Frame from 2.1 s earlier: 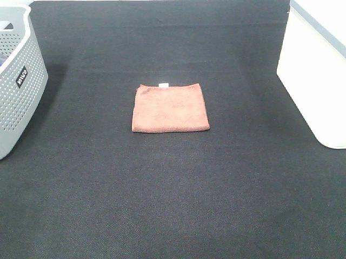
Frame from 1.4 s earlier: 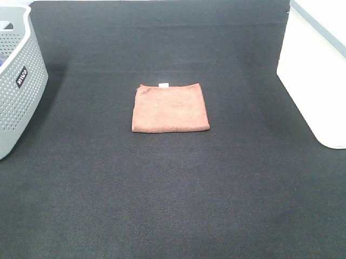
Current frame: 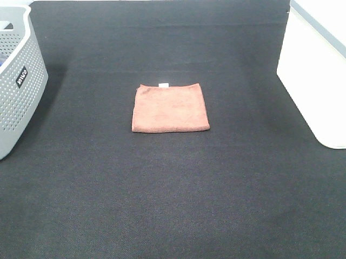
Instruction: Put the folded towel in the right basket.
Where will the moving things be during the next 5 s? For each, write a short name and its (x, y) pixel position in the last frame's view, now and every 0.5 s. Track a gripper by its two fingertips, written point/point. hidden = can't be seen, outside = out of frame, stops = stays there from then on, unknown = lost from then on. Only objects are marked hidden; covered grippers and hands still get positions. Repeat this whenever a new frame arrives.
black robot gripper: outside outside outside outside outside outside outside outside (234, 41)/(264, 45) (220, 64)/(246, 69) (205, 86)/(229, 94)

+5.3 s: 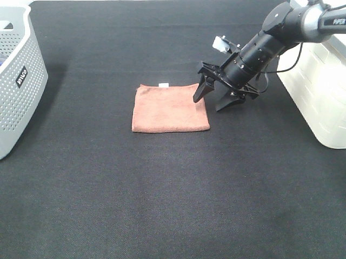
folded orange towel: (170, 108) (170, 107) (170, 105) (177, 93) (213, 37) (265, 9) (303, 2) hidden hidden hidden hidden
black robot gripper: (195, 101)/(217, 110) (194, 100)/(210, 105) (193, 98)/(202, 101) (192, 97)/(196, 97) outside outside outside outside outside outside outside

